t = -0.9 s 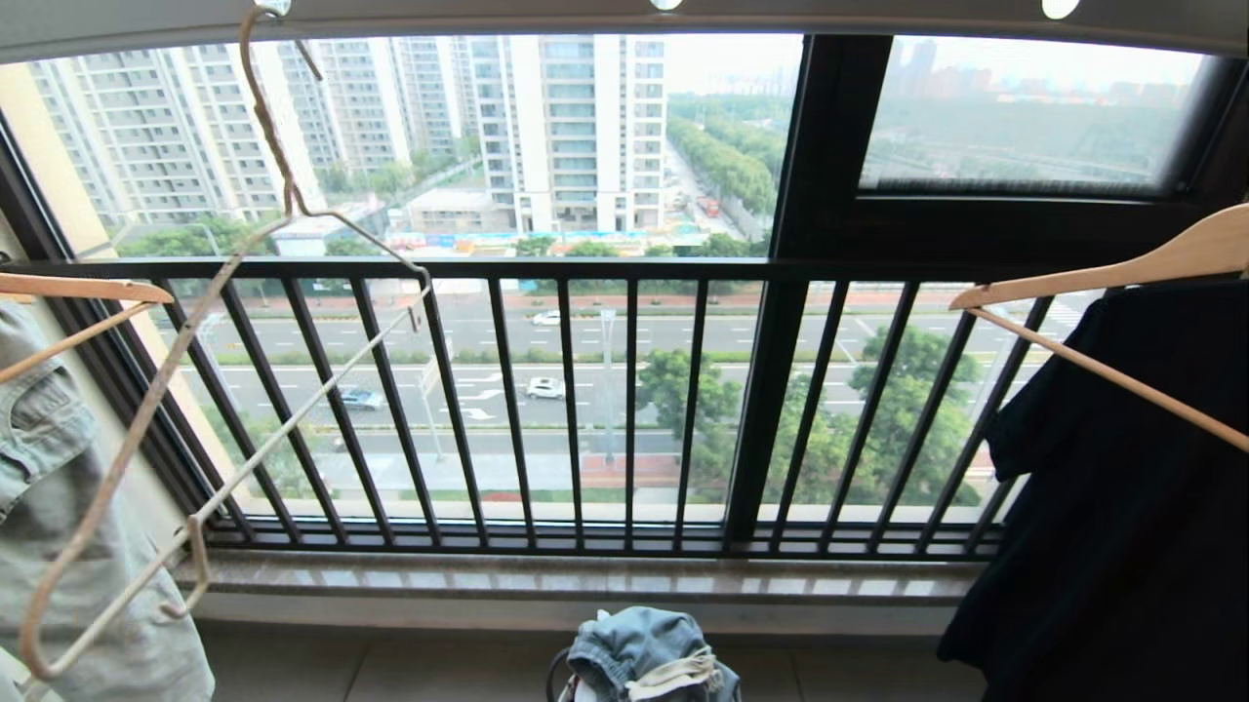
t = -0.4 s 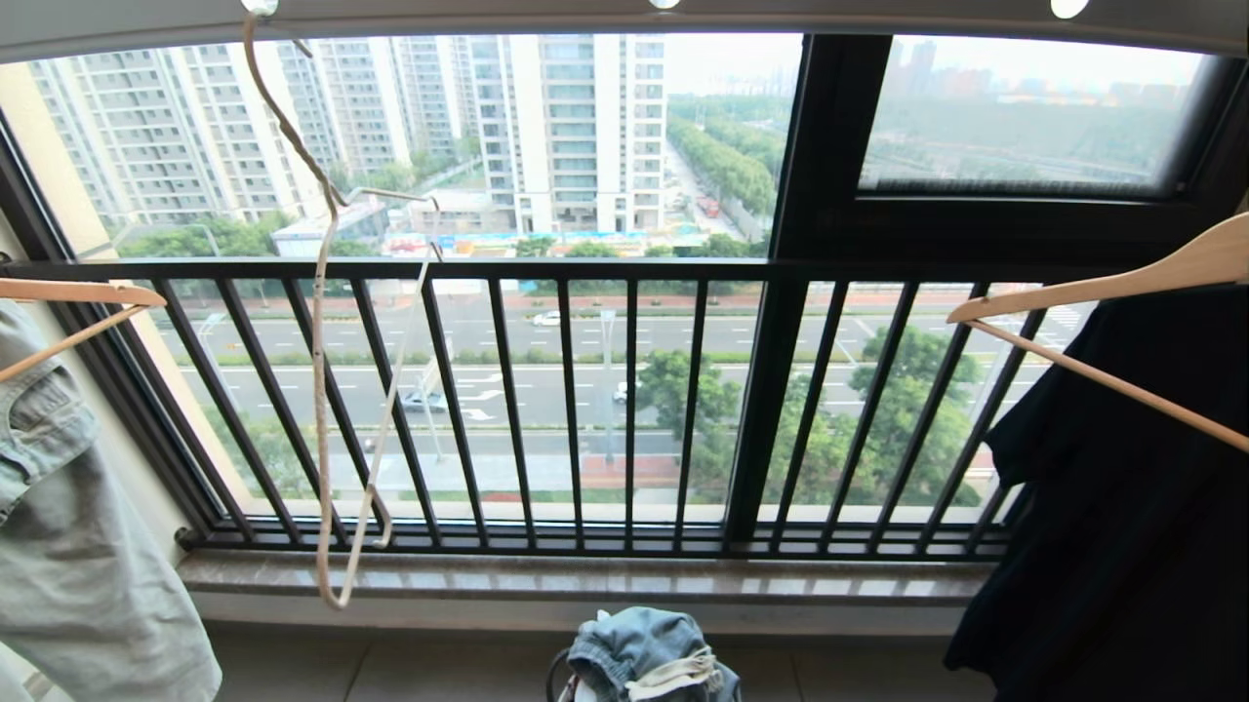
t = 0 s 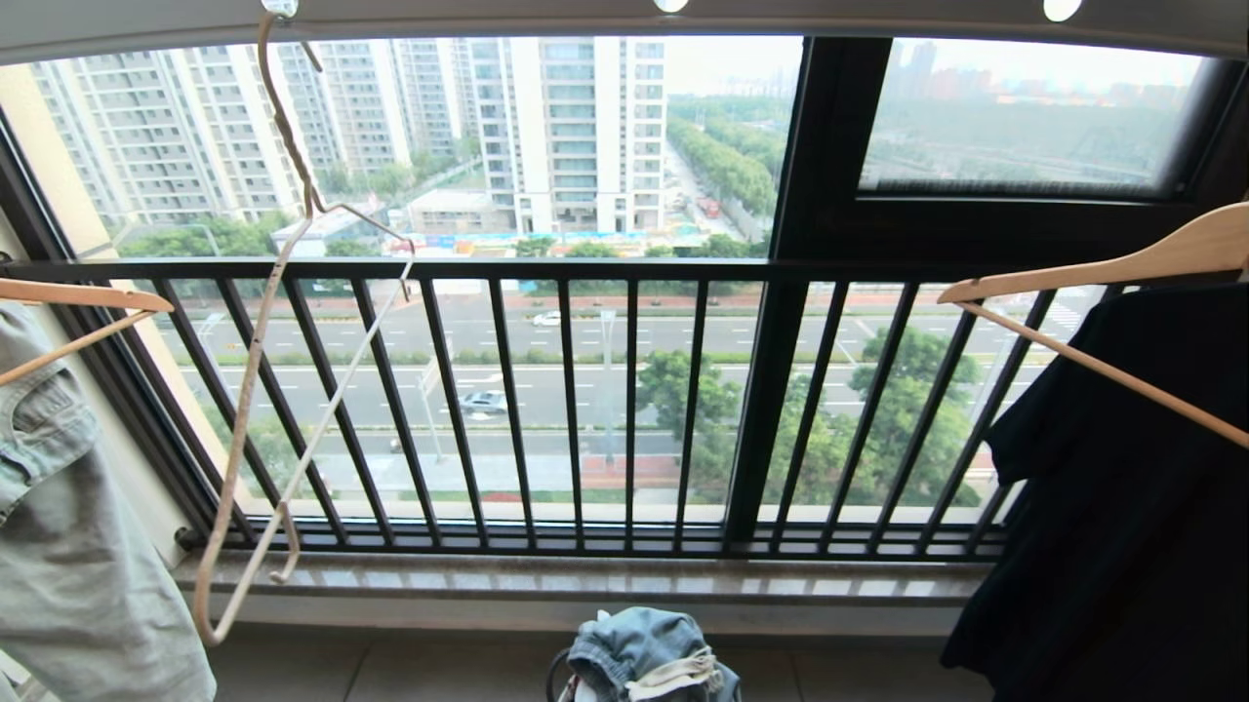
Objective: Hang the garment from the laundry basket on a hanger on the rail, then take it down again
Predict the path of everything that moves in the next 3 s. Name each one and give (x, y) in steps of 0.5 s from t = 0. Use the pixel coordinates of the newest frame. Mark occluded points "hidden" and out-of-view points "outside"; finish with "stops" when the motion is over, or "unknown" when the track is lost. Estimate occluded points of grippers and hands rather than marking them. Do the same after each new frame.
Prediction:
white wire hanger: (301, 341) (329, 329) (334, 318) (327, 337) (306, 349) (322, 334) (357, 306)

